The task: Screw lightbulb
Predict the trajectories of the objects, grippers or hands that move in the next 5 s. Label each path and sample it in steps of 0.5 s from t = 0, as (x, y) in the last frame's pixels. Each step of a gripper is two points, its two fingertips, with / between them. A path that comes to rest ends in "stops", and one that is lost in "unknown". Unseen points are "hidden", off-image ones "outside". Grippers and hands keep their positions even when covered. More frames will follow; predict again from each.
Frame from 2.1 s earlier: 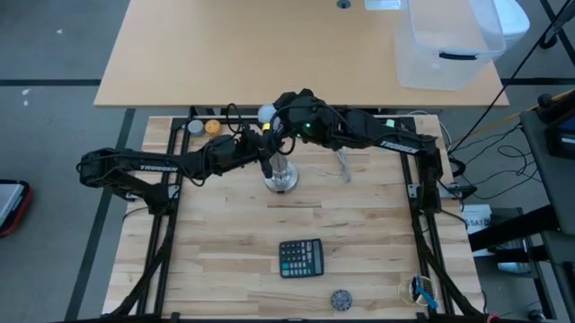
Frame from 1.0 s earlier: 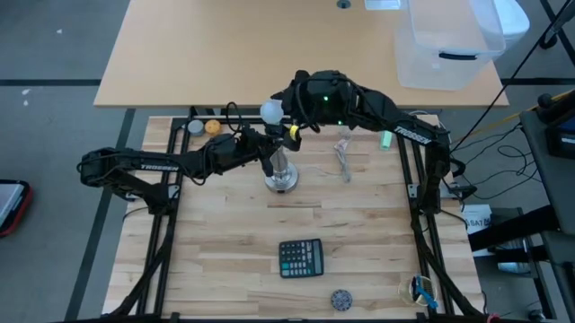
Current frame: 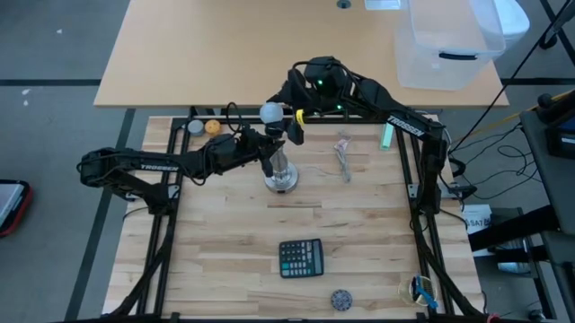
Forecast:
robot's right gripper: (265, 125)/(267, 103) (264, 119)/(270, 103) (261, 121)/(272, 106) (253, 125)/(268, 112) (258, 128)/(272, 106) (258, 126)/(268, 98) (266, 122)/(268, 95) (266, 125)/(263, 99) (266, 125)/(264, 103) (264, 121)/(265, 103) (260, 120)/(268, 103)

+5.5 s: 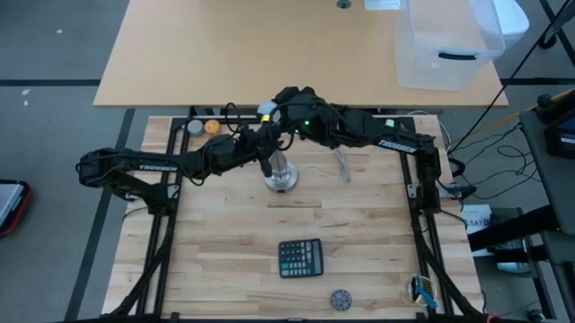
robot's right gripper: (255, 119)/(269, 107) (252, 124)/(266, 110) (256, 126)/(267, 108) (266, 116)/(274, 93) (272, 115)/(273, 94) (268, 112)/(270, 90) (263, 119)/(264, 97) (260, 122)/(262, 102) (259, 119)/(266, 100) (261, 113)/(276, 98) (256, 117)/(274, 106)

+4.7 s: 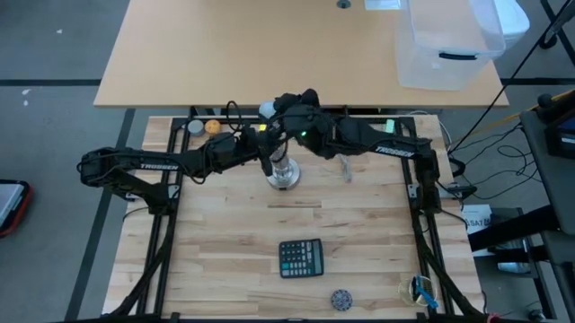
robot's right gripper: (259, 114)/(275, 101) (254, 117)/(272, 105) (255, 110)/(273, 95) (267, 122)/(271, 99) (267, 125)/(268, 103) (264, 115)/(266, 93) (258, 109)/(263, 88) (259, 113)/(265, 90) (258, 120)/(266, 93) (258, 123)/(266, 98) (260, 115)/(267, 100)

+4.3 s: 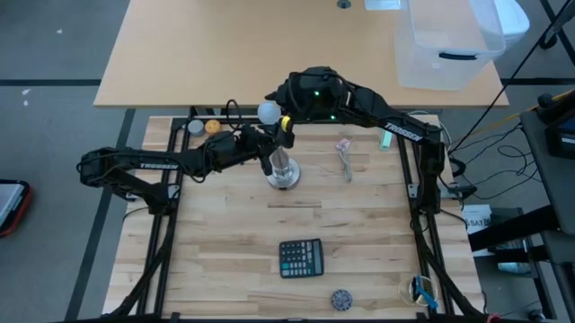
robot's right gripper: (258, 125)/(266, 98) (259, 119)/(265, 101) (261, 111)/(271, 97) (253, 119)/(268, 105) (254, 120)/(271, 100) (265, 121)/(270, 97) (277, 114)/(276, 89) (269, 124)/(265, 100) (267, 125)/(264, 102) (263, 122)/(262, 105) (258, 115)/(265, 98)

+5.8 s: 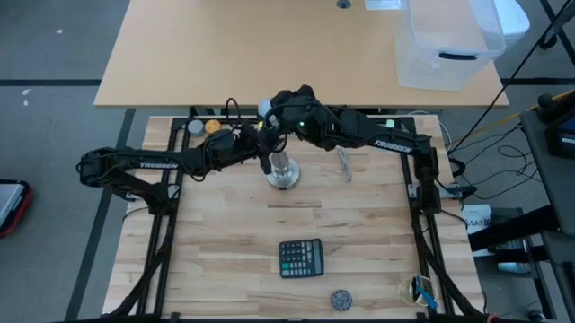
robot's right gripper: (257, 114)/(273, 99) (253, 111)/(268, 90) (268, 108)/(269, 85) (274, 119)/(269, 95) (267, 125)/(262, 102) (263, 122)/(260, 104) (255, 119)/(260, 101) (257, 113)/(270, 99) (253, 115)/(270, 100) (254, 112)/(267, 87) (266, 116)/(264, 92)

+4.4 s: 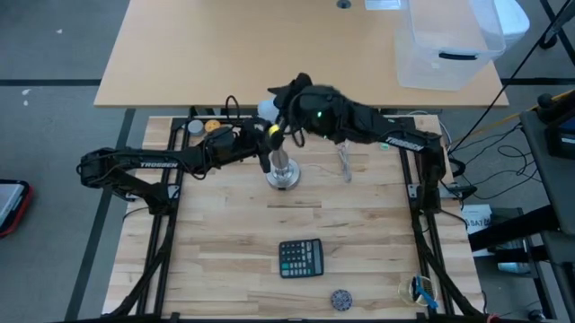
robot's right gripper: (253, 114)/(268, 90) (262, 116)/(263, 91) (272, 115)/(266, 92) (266, 120)/(260, 98) (257, 115)/(257, 98) (251, 112)/(260, 97) (256, 111)/(273, 100) (252, 120)/(264, 103) (249, 137)/(250, 108) (262, 119)/(259, 94) (260, 124)/(256, 104)

